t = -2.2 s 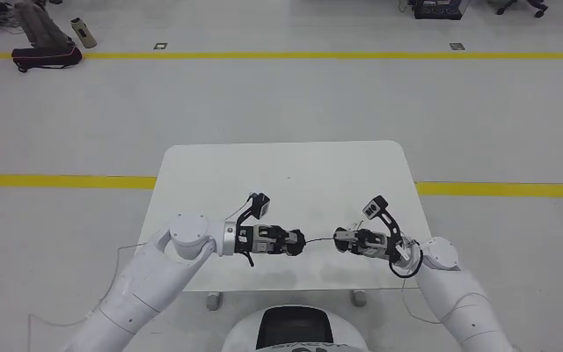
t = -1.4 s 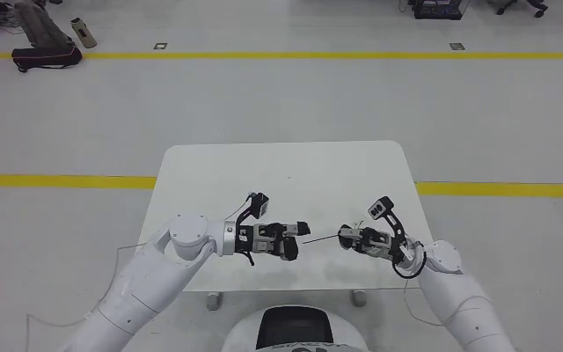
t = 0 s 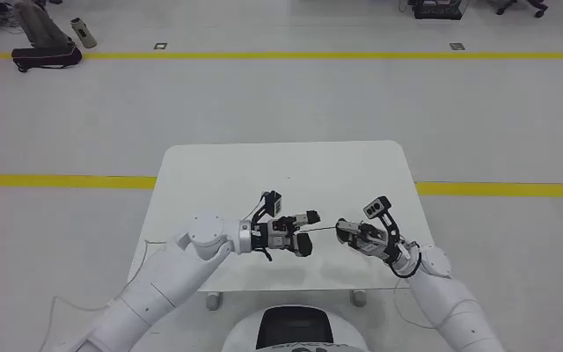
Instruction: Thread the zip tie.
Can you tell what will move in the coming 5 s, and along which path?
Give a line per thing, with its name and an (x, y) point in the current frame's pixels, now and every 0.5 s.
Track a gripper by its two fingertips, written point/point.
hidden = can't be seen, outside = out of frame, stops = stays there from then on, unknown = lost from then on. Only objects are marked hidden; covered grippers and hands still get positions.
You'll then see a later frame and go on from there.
black zip tie: (321, 229) (316, 228) (314, 229) (314, 231) (314, 233) (313, 233) stops
robot's left gripper: (310, 246)/(316, 215) (310, 244)/(319, 214) (311, 245)/(319, 215) (312, 247)/(321, 217) (313, 249)/(322, 219) (314, 250)/(323, 220) (314, 249)/(323, 220) (317, 245)/(324, 224) (318, 242)/(324, 225) stops
robot's right gripper: (336, 224)/(336, 224) (332, 221)/(331, 222) (328, 223)/(328, 224) (329, 226)/(329, 227) (330, 228)/(330, 228) (329, 228)/(329, 229) (327, 231)/(327, 231) (328, 229)/(328, 230) (329, 231)/(328, 231) (327, 231)/(327, 231) (325, 235)/(325, 236)

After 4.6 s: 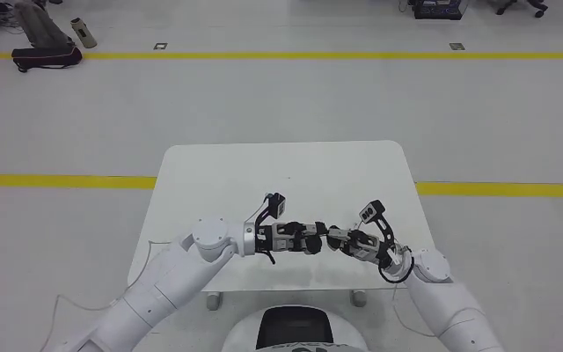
black zip tie: (311, 235) (310, 236) (309, 237) (308, 236) (307, 236) (304, 235) (300, 232) (296, 225) (295, 220) stops
robot's left gripper: (320, 242)/(325, 227) (321, 239)/(324, 230) (322, 238)/(324, 233) (323, 236)/(324, 234) (323, 235)/(323, 234) (320, 232)/(320, 232) (317, 229)/(317, 229) (313, 221)/(313, 220) (312, 214)/(312, 214) stops
robot's right gripper: (326, 231)/(326, 232) (325, 236)/(325, 236) (326, 234)/(325, 235) (326, 234)/(325, 234) (325, 233)/(324, 234) (327, 228)/(325, 231) (359, 211)/(335, 233) (362, 204)/(349, 222) (362, 203)/(364, 212) (361, 200)/(380, 212) (362, 201)/(380, 212)

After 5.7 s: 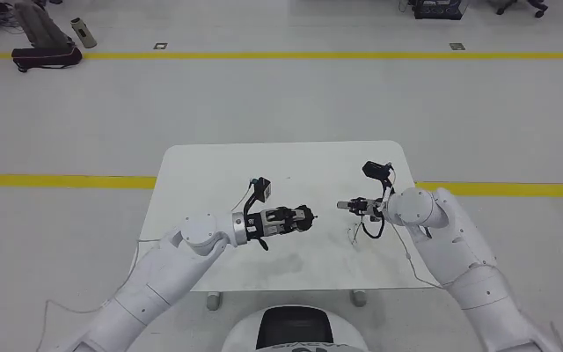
black zip tie: (295, 220) (288, 210) (281, 205) stops
robot's left gripper: (312, 214)/(312, 214) (304, 205)/(304, 205) (297, 199)/(297, 199) stops
robot's right gripper: (335, 204)/(372, 212) (336, 202)/(373, 211) (336, 202)/(373, 211) (340, 210)/(380, 214) (341, 215)/(383, 217) (330, 220)/(370, 218) (333, 219)/(375, 220) (334, 220)/(376, 221) (344, 224)/(370, 224) (346, 229)/(365, 229) (346, 231)/(365, 231)

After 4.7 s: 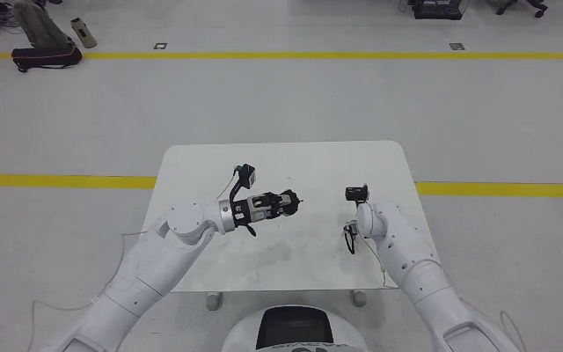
robot's right gripper: (346, 230)/(364, 230) (346, 231)/(364, 231) (347, 231)/(366, 232) (350, 232)/(365, 233) (351, 233)/(363, 234) (355, 232)/(358, 233) (358, 230)/(358, 231) (353, 231)/(362, 231) (355, 230)/(364, 231) stops

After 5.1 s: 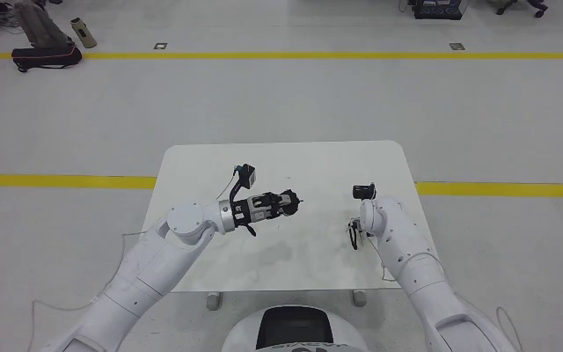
robot's right gripper: (358, 228)/(366, 228) (360, 230)/(365, 230) (359, 228)/(365, 229) (358, 227)/(365, 228) (356, 227)/(363, 228) (353, 228)/(361, 228) (357, 227)/(358, 227) (360, 225)/(360, 225) (355, 217)/(356, 217) stops

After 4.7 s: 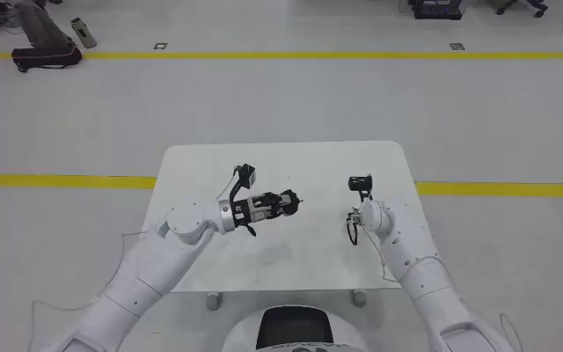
black zip tie: (355, 223) (356, 223) (357, 223) (357, 223) (358, 222) (357, 222) (356, 222) (355, 222) (360, 219) (373, 209) (377, 194)
black zip tie: (353, 224) (355, 224) (355, 225) (355, 225) (356, 224) (355, 225) (354, 225) (353, 225) (315, 259) (296, 275) (296, 275)
robot's right gripper: (352, 216)/(357, 216) (353, 217)/(361, 218) (353, 219)/(365, 219) (352, 223)/(367, 223) (352, 222)/(367, 221) (354, 224)/(369, 224) (355, 224)/(366, 223) (353, 223)/(363, 222) (361, 220)/(362, 220) (372, 211)/(372, 211) (366, 200)/(366, 200)

